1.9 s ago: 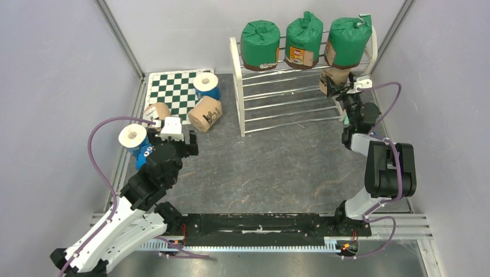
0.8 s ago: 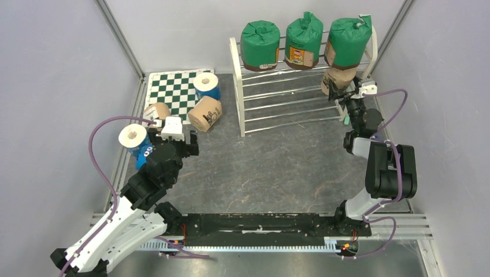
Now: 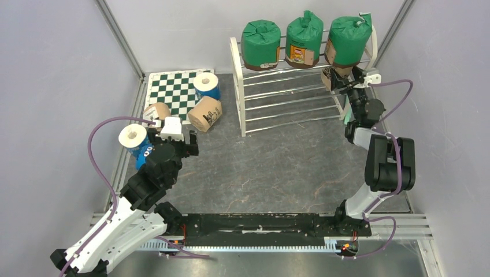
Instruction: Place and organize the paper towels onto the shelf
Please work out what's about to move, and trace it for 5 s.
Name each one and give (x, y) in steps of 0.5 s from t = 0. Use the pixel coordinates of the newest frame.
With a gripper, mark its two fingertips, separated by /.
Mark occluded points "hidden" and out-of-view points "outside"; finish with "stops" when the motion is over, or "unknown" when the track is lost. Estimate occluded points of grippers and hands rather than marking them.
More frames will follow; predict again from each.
brown paper-wrapped roll: (204, 114) (204, 114) (204, 114) (204, 114) (204, 114) (204, 114) (204, 114) (205, 114) (207, 116) (210, 122) (213, 137)
robot's left gripper: (168, 132)/(194, 133) (168, 132)/(194, 133) (168, 132)/(194, 133) (168, 132)/(194, 133) (167, 132)/(193, 133) (176, 133)/(201, 135) (191, 129)/(213, 125) (192, 101)/(212, 97) (198, 105)/(217, 108) (200, 115)/(217, 117) (204, 133)/(216, 134)
robot's right gripper: (334, 68)/(351, 64) (330, 71)/(348, 66) (329, 72)/(351, 67) (333, 79)/(355, 75) (334, 82)/(358, 78) (325, 104)/(347, 101) (297, 129)/(314, 123) (291, 140)/(307, 131) (291, 143)/(306, 134) (289, 145)/(305, 135) (283, 152)/(296, 140)

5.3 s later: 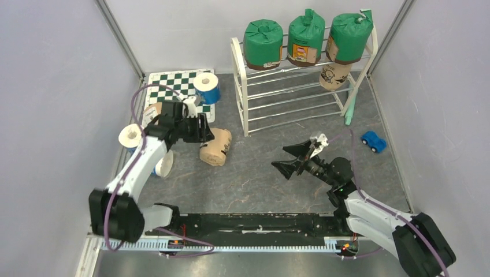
brown paper-wrapped roll: (215, 147) (215, 147) (216, 148) (220, 153) (223, 159) (225, 161) (225, 161) (224, 161) (224, 161) (227, 160) (244, 152)
robot's left gripper: (202, 137)/(214, 137) (195, 132)/(214, 130) (202, 135)/(221, 132) (212, 143)/(226, 140) (217, 147)/(225, 145) (209, 151)/(225, 147) (208, 156)/(225, 152) (209, 157)/(224, 154) (212, 158)/(224, 154) (212, 157)/(224, 154) (189, 134)/(209, 134)
robot's right gripper: (272, 161)/(282, 148) (261, 166)/(271, 151) (262, 166)/(272, 151) (259, 168)/(269, 154) (251, 170)/(260, 156) (248, 168)/(259, 156) (240, 166)/(252, 158) (229, 158)/(241, 158) (226, 157)/(235, 160) (228, 157)/(234, 158) (234, 156)/(240, 151)

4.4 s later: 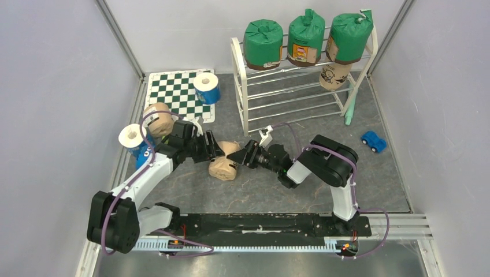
brown paper-wrapped roll: (225, 161) (242, 152) (259, 144) (266, 143) (263, 155) (259, 167) (257, 168) (255, 166) (252, 162) (252, 161) (258, 155)
robot's left gripper: (212, 157)/(224, 154) (195, 136)/(213, 136) (161, 136)/(185, 133) (169, 137)/(192, 136) (218, 142)/(233, 143) (236, 155)/(248, 151) (247, 161)/(255, 159) (247, 153)/(248, 154) (245, 153)/(247, 154) (246, 152)/(248, 153) (241, 146)/(249, 152)
robot's right gripper: (227, 157)/(234, 158) (232, 156)/(238, 153) (255, 149)/(264, 141) (272, 143)/(282, 134) (265, 165)/(271, 154) (261, 170)/(266, 158) (260, 172)/(265, 159) (255, 170)/(263, 149) (252, 170)/(262, 149) (251, 172)/(260, 151) (251, 167)/(258, 151)

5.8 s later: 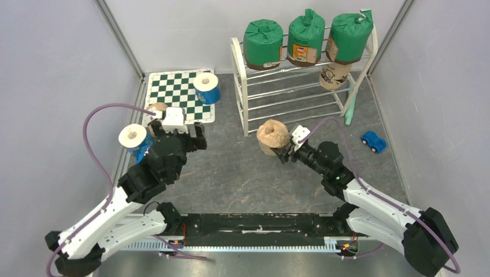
brown paper-wrapped roll: (273, 137) (294, 103) (308, 85) (309, 81) (308, 77) stops
robot's left gripper: (176, 125)/(203, 126) (165, 135)/(191, 134) (163, 135)/(189, 133) (163, 135)/(189, 133) (162, 135)/(188, 134) (162, 135)/(188, 134) (162, 136)/(188, 134) (163, 135)/(189, 134) (163, 135)/(189, 134) (164, 135)/(190, 134) (174, 128)/(198, 128)
robot's right gripper: (271, 146)/(283, 132) (290, 111)/(306, 101) (303, 90)/(320, 83) (304, 83)/(321, 77) (304, 77)/(320, 71) (303, 76)/(320, 71) (302, 75)/(320, 70) (301, 75)/(322, 69) (302, 78)/(325, 72) (309, 102)/(332, 96) (301, 127)/(320, 118)

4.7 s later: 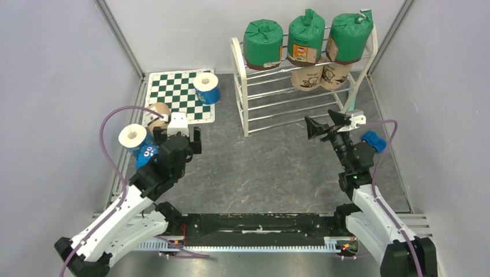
brown paper-wrapped roll: (159, 119) (159, 119) (159, 119) (160, 121) (162, 122) (179, 129) (205, 143) (234, 152) (240, 152) (245, 153) (249, 154)
robot's left gripper: (169, 135)/(194, 135) (166, 117)/(189, 112) (145, 118)/(164, 107) (148, 119)/(166, 111) (149, 119)/(167, 112) (172, 118)/(183, 112) (193, 145)/(203, 139) (203, 155)/(217, 151) (217, 150)/(234, 147) (232, 153)/(248, 151) (235, 151)/(251, 149)
robot's right gripper: (306, 116)/(328, 109) (298, 130)/(316, 120) (293, 135)/(312, 123) (292, 136)/(311, 123) (292, 136)/(311, 123) (293, 136)/(311, 123) (284, 143)/(300, 128) (269, 160)/(279, 141) (268, 161)/(278, 145) (262, 161)/(275, 148) (252, 155)/(264, 147)

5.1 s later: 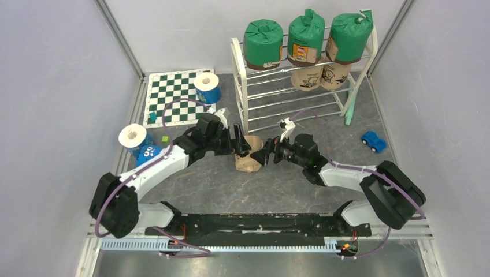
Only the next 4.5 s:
brown paper-wrapped roll: (249, 154) (245, 154) (246, 155) (248, 162) (250, 168) (252, 173) (252, 174) (253, 174) (250, 163) (242, 150)
robot's left gripper: (233, 150)/(250, 148) (213, 151)/(229, 145) (213, 152)/(230, 146) (221, 146)/(236, 144) (226, 147)/(239, 148) (231, 153)/(241, 156) (239, 163)/(247, 167) (244, 167)/(244, 167) (236, 156)/(237, 156) (227, 153)/(227, 152)
robot's right gripper: (251, 154)/(264, 147) (245, 146)/(259, 142) (242, 148)/(256, 146) (248, 161)/(257, 154) (253, 172)/(255, 157) (256, 176)/(256, 160) (256, 177)/(256, 160) (257, 178)/(256, 160) (259, 164)/(267, 140) (252, 171)/(263, 147)

